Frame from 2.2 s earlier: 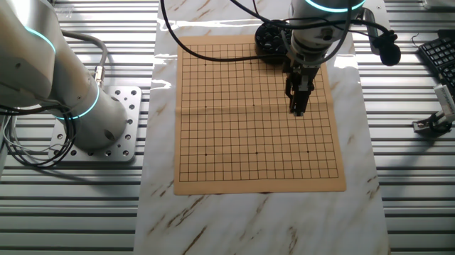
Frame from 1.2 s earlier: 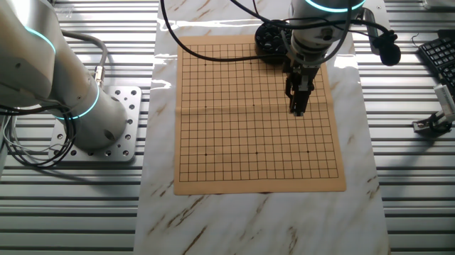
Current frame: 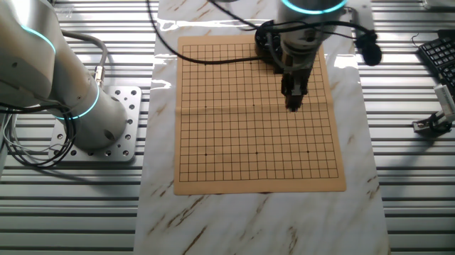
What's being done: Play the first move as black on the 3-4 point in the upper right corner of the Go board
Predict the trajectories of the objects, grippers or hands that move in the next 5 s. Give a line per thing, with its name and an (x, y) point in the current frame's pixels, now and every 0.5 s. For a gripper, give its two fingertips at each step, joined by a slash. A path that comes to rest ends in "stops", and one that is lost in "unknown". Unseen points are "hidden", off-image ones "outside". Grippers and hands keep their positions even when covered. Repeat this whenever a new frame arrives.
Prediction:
gripper: (289, 78)/(291, 106) (291, 88)/(291, 99) (290, 93)/(290, 93) (290, 93)/(290, 93) (290, 93)/(290, 93) (290, 92)/(290, 92) (289, 92)/(289, 92) (289, 92)/(289, 92) (288, 88)/(288, 88) (289, 85)/(289, 85) (290, 84)/(290, 84)

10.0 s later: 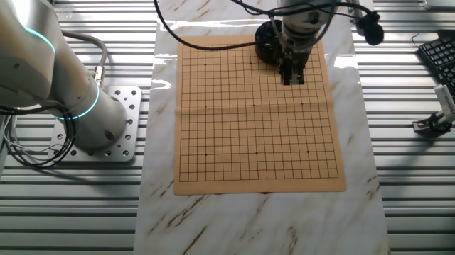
gripper: (285, 81)/(285, 81) (285, 74)/(285, 74) (283, 68)/(283, 68) (283, 64)/(283, 64) (283, 61)/(283, 61) (283, 58)/(283, 58) (282, 54)/(282, 54) (283, 50)/(283, 50) (282, 48)/(282, 48) stops

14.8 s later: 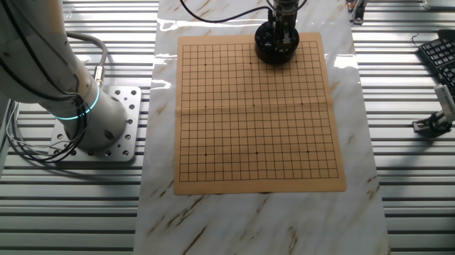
black Go stone: (282, 43) (282, 43) (282, 43) (282, 43) (282, 44) (283, 44) (285, 46) (289, 52) (291, 59) (293, 63) (294, 67)
gripper: (281, 48)/(282, 53) (281, 50)/(281, 51) (281, 50)/(281, 51) (281, 49)/(281, 50) (282, 46)/(282, 47) (283, 46)/(283, 47) (286, 49)/(286, 50) (289, 54)/(289, 55) (292, 60)/(292, 61) (293, 67)/(294, 68) (293, 69)/(294, 70)

